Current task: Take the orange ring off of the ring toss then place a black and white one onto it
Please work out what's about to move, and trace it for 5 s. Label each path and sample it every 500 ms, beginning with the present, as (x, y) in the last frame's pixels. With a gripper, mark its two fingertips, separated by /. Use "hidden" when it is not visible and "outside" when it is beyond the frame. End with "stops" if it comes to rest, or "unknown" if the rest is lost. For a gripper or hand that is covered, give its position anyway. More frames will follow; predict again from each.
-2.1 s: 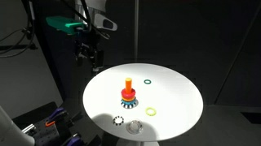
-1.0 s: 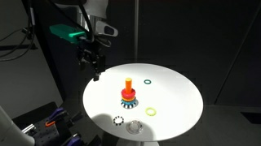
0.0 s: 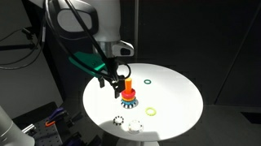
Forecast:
gripper: (116, 98)/(102, 88) (123, 106)/(110, 97) (125, 105)/(113, 98) (128, 102)/(117, 96) (130, 101)/(119, 95) (131, 100)/(120, 95) (131, 100)/(120, 95) (132, 100)/(120, 94) (134, 98)/(122, 93) (137, 98)/(124, 93) (137, 98)/(124, 93)

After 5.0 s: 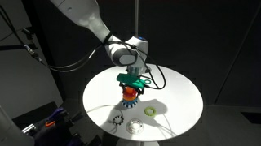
red ring: (130, 93) (130, 93) (130, 93) (129, 92) (129, 91) (128, 90) (128, 90) (129, 89) (130, 89) (130, 89) (131, 86)
gripper: (137, 98)/(124, 93) (136, 97)/(124, 91) (136, 96)/(123, 90) (135, 94)/(122, 90) (133, 95)/(121, 90) (132, 96)/(120, 91) (133, 96)/(121, 91) (134, 95)/(122, 92) (134, 95)/(123, 92) (135, 95)/(124, 92) (136, 92)/(125, 89)

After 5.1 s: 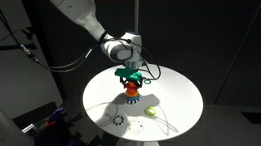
red ring: (131, 85) (132, 79) (132, 75) (130, 71) (124, 71) (119, 75) (116, 82) (115, 89) (114, 98) (113, 104) (111, 105)
gripper: (136, 92)/(125, 89) (138, 85)/(127, 83) (137, 81)/(126, 78) (135, 77)/(124, 74) (129, 76)/(118, 73) (124, 80)/(113, 77) (120, 88)/(109, 84) (120, 95)/(109, 91) (119, 100)/(108, 97) (118, 104)/(105, 99) (119, 108)/(106, 102)

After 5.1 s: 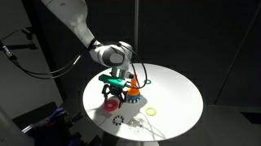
gripper: (119, 108)/(106, 102) (124, 109)/(112, 104) (126, 110)/(115, 104) (125, 113)/(115, 107) (124, 117)/(114, 110) (124, 119)/(114, 111) (123, 118)/(113, 111) (123, 116)/(113, 110) (121, 117)/(114, 111) stops

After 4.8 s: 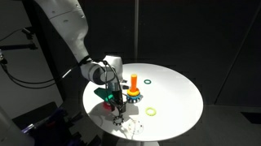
small black and white ring: (118, 120) (118, 120) (119, 120) (120, 121) (122, 121) (126, 116) (130, 109) (134, 99) (137, 89) (138, 80) (139, 75)
gripper: (121, 117)/(114, 111) (121, 119)/(114, 112) (120, 119)/(115, 114) (118, 117)/(117, 116) (120, 119)/(119, 118) (123, 115)/(122, 114) (128, 108)/(127, 107) (131, 98)/(130, 97) (134, 87)/(133, 86) (135, 78)/(134, 78) (136, 73)/(135, 73)

